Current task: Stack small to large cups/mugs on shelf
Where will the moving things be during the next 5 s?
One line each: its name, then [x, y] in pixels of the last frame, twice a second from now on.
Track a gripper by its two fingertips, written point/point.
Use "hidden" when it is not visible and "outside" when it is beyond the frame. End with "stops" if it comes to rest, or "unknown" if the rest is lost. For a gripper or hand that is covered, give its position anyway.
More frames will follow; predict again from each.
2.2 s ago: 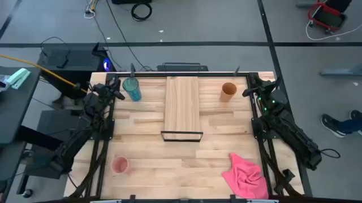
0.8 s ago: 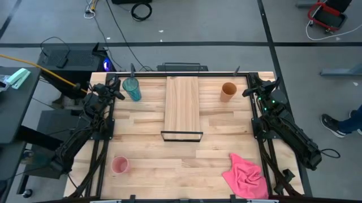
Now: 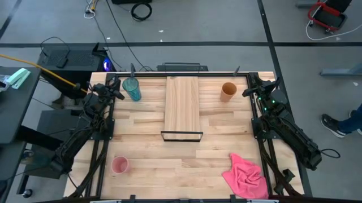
robot's left gripper: [120, 80]/[120, 80] [119, 79]/[120, 79] [115, 74]/[115, 74] [102, 75]/[102, 76] [103, 87]/[103, 87] [100, 103]/[100, 103] [104, 89]/[104, 90] [102, 70]/[102, 70] [108, 70]/[108, 70] [126, 82]/[126, 82] [146, 110]/[146, 110]
robot's right gripper: [250, 76]/[254, 75] [252, 73]/[255, 73] [252, 72]/[253, 72] [255, 73]/[255, 72] [254, 77]/[254, 76] [252, 79]/[252, 78] [250, 78]/[249, 76] [239, 64]/[237, 62] [217, 84]/[214, 81] [215, 108]/[212, 105] [214, 118]/[211, 115]

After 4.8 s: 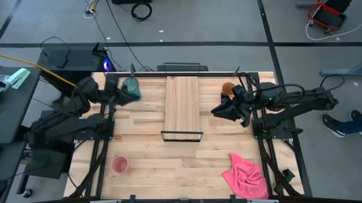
robot's left gripper: [140, 98]/[140, 98] [149, 125]/[148, 126] [134, 145]/[134, 145] [115, 104]/[116, 104] [120, 112]/[121, 112] [118, 137]/[120, 137] [120, 151]/[121, 153] [113, 160]/[116, 163] [115, 157]/[118, 160] [116, 158]/[118, 160] [119, 162]/[119, 162]
robot's right gripper: [214, 115]/[211, 112] [214, 121]/[212, 119] [215, 130]/[213, 127] stops

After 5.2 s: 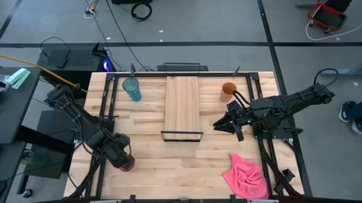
pink cup: [127, 164] [142, 135] [159, 106] [172, 103] [175, 110] [179, 117] [181, 122] stops
robot's left gripper: [124, 160]/[124, 160] [136, 130]/[136, 130] [155, 98]/[155, 98] [170, 99]/[170, 99] [177, 111]/[177, 111] [178, 115]/[178, 115] [177, 118]/[177, 118] [178, 118]/[178, 118] [178, 117]/[179, 119] [181, 110]/[183, 114] [171, 92]/[173, 95]
robot's right gripper: [214, 129]/[213, 126] [214, 128]/[213, 125] [213, 125]/[213, 121] [212, 120]/[212, 117] [211, 113]/[212, 111] stops

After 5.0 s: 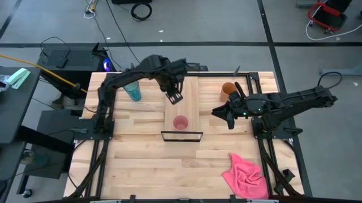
orange cup: [228, 92] [228, 92] [228, 92] [228, 92] [228, 92] [228, 92] [228, 92] [228, 92] [228, 92] [226, 85] [223, 77]
robot's left gripper: [171, 92]/[173, 95] [148, 63]/[151, 65] [115, 65]/[117, 67] [121, 81]/[123, 82] [138, 104]/[140, 105] [137, 121]/[138, 123] [134, 123]/[135, 125] [133, 123]/[134, 124] [133, 123]/[134, 124] stops
robot's right gripper: [211, 113]/[212, 111] [217, 102]/[218, 100] [218, 101]/[219, 98] [218, 102]/[219, 100] [230, 83]/[233, 81] [236, 79]/[240, 78] [234, 82]/[237, 81] [234, 89]/[237, 88] [232, 88]/[235, 87] [234, 88]/[234, 88] [229, 74]/[229, 74]

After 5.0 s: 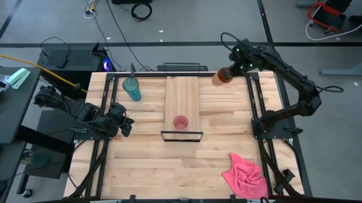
orange cup: [223, 77] [202, 77] [193, 91] [190, 94] [188, 94] [186, 99] [185, 100] stops
robot's left gripper: [134, 121]/[135, 121] [134, 120]/[135, 121] [131, 108]/[132, 109] [113, 83]/[115, 84] [118, 77]/[122, 79] [118, 77]/[122, 78] [122, 77]/[127, 78] [121, 77]/[126, 78] [124, 77]/[129, 78] [124, 83]/[128, 84] [125, 82]/[128, 83]
robot's right gripper: [229, 74]/[229, 74] [208, 73]/[208, 73] [197, 86]/[197, 86] [194, 89]/[194, 89] [192, 89]/[192, 89] [190, 93]/[190, 93] [188, 94]/[188, 94] [188, 95]/[188, 95] [189, 95]/[189, 95] [188, 95]/[188, 95] [186, 97]/[187, 95]

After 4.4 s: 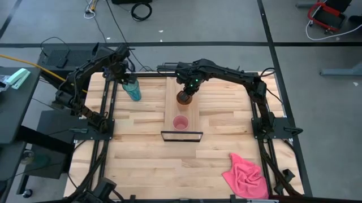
translucent teal cup: [132, 89] [132, 89] [132, 89] [133, 88] [134, 84] [139, 69] [155, 64] [171, 69] [177, 74] [179, 79] [180, 81]
robot's left gripper: [123, 83]/[128, 85] [125, 82]/[128, 83] [126, 82]/[128, 82] [126, 82]/[127, 82] [127, 82]/[127, 82] [129, 62]/[129, 62] [148, 58]/[148, 58] [166, 62]/[166, 62] [175, 71]/[175, 71] [174, 74]/[174, 74] [175, 75]/[175, 75]
robot's right gripper: [188, 95]/[188, 95] [186, 98]/[187, 96] [186, 96]/[188, 95] [186, 96]/[188, 94] [189, 91]/[191, 89] [204, 78]/[205, 76] [215, 80]/[217, 78] [224, 94]/[226, 92] [218, 99]/[220, 98] [215, 98]/[217, 97] [212, 99]/[214, 97]

